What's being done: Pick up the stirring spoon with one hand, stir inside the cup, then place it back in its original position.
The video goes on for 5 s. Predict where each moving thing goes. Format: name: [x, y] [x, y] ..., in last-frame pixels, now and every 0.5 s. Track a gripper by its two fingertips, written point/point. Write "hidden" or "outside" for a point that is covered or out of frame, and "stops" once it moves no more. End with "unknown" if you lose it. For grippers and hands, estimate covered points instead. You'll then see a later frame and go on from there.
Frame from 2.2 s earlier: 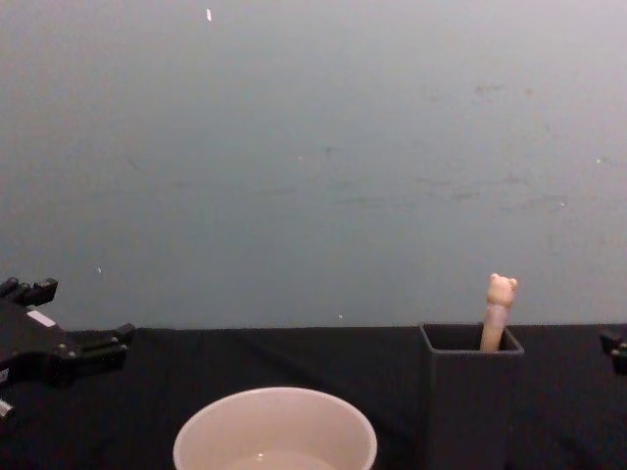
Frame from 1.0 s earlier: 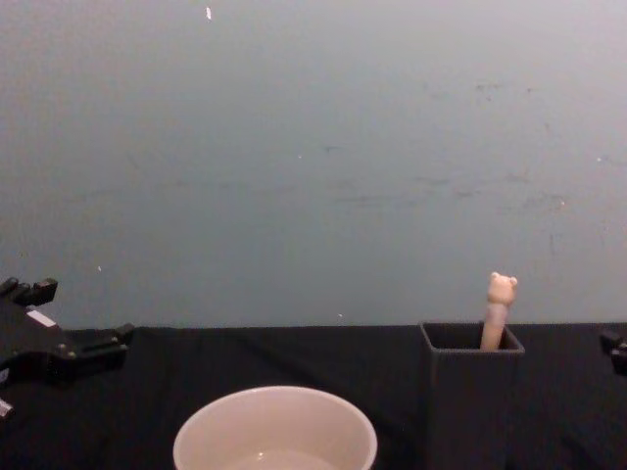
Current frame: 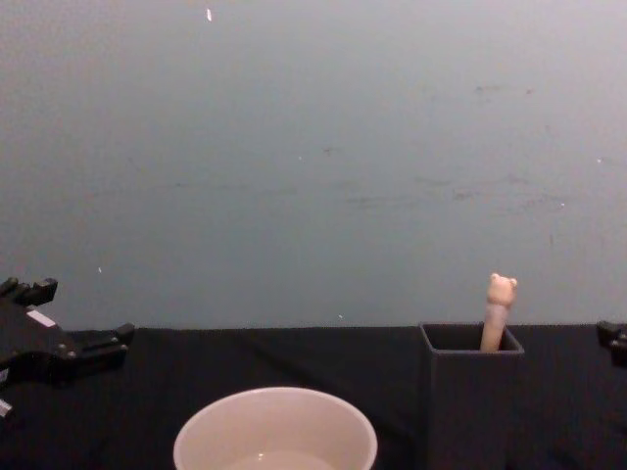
spoon with bear-shaped handle: [481, 384] [481, 384] [481, 384] [481, 384] [481, 384] [481, 384] [482, 383] [478, 362] [477, 292] [459, 218] [394, 227]
robot's right gripper: [609, 333]/outside [567, 319]/outside [497, 300]/[562, 280] [459, 303]/[522, 287] [453, 309]/[516, 292] [461, 305]/[509, 292] [478, 301]/[497, 296] [478, 289]/[492, 285] [478, 202]/[492, 198] [485, 102]/[498, 98] [392, 130]/[403, 123]

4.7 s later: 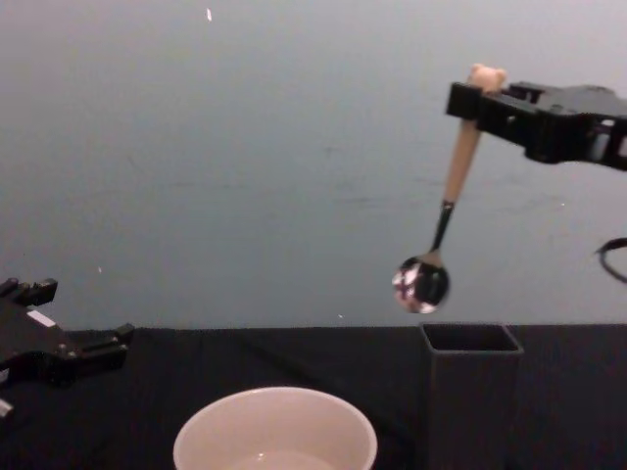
spoon with bear-shaped handle: [451, 191] [356, 251] [296, 321] [279, 373] [276, 392] [298, 387] [296, 401] [268, 402] [266, 389] [282, 392] [291, 409]
robot's right gripper: [455, 99]/[468, 95] [353, 158]/[365, 150] [288, 232]/[299, 221] [266, 296]/[277, 283] [260, 316]/[272, 303] [282, 312]/[294, 299] [297, 322]/[309, 308] [241, 327]/[254, 312] [248, 310]/[261, 297] [278, 306]/[290, 293] [311, 326]/[323, 312]

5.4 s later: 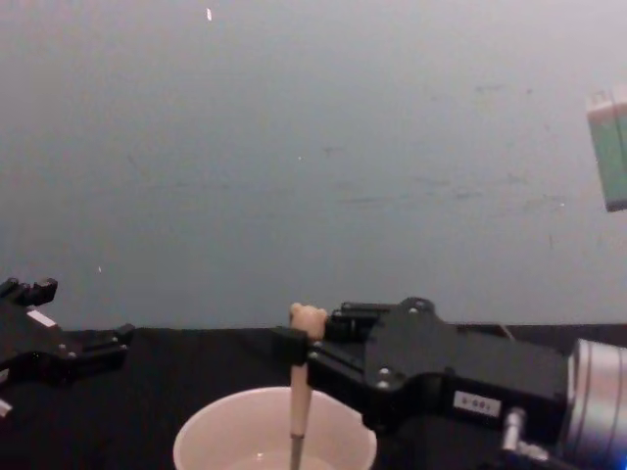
spoon with bear-shaped handle: [298, 422] [258, 400] [285, 382] [311, 394] [320, 411] [273, 406] [278, 387] [284, 390] [272, 404] [261, 417] [283, 394]
robot's right gripper: [283, 339]/[295, 323] [242, 321]/[256, 308] [271, 307]/[284, 295] [298, 308]/[310, 297] [311, 331]/[324, 318] [243, 327]/[257, 314] [270, 305]/[283, 294] [290, 303]/[303, 291] [310, 326]/[322, 313] [246, 335]/[260, 322] [265, 297]/[279, 287]

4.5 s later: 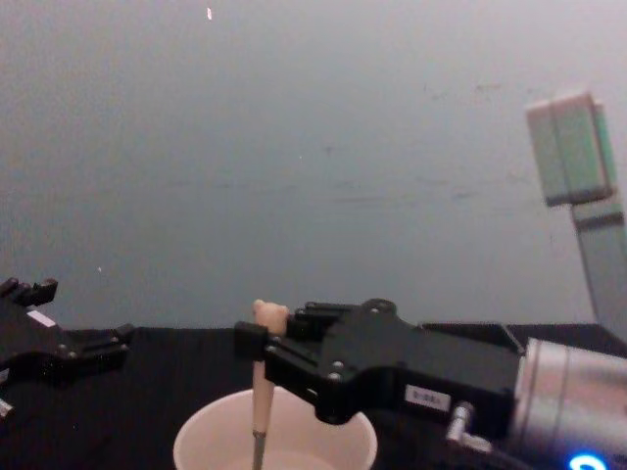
spoon with bear-shaped handle: [261, 417] [283, 394] [302, 370] [317, 329] [383, 236] [459, 207] [495, 245] [485, 306] [478, 358] [473, 378] [476, 382]
robot's right gripper: [246, 335]/[260, 322] [265, 297]/[279, 287] [289, 297]/[302, 286] [307, 246]/[320, 237] [379, 133]/[392, 126] [478, 113]/[490, 105] [500, 156]/[511, 147] [476, 238]/[487, 229] [466, 286]/[477, 276] [466, 294]/[477, 285] [454, 299]/[482, 275]

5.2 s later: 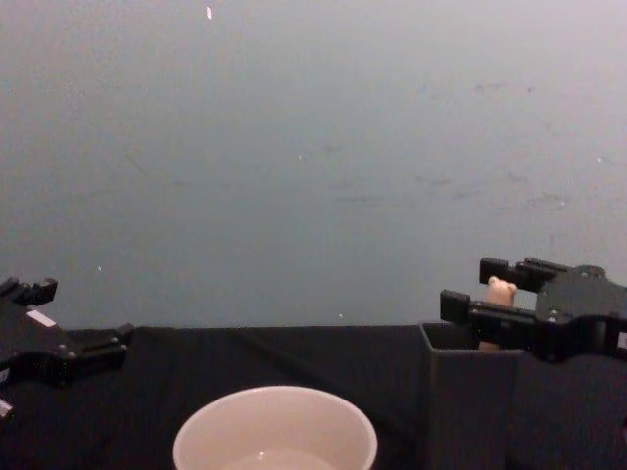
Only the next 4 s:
robot's right gripper: [449, 304]/[487, 271] [447, 293]/[496, 254] [532, 184]/[600, 165] [548, 310]/[621, 290] [545, 320]/[617, 299] stops

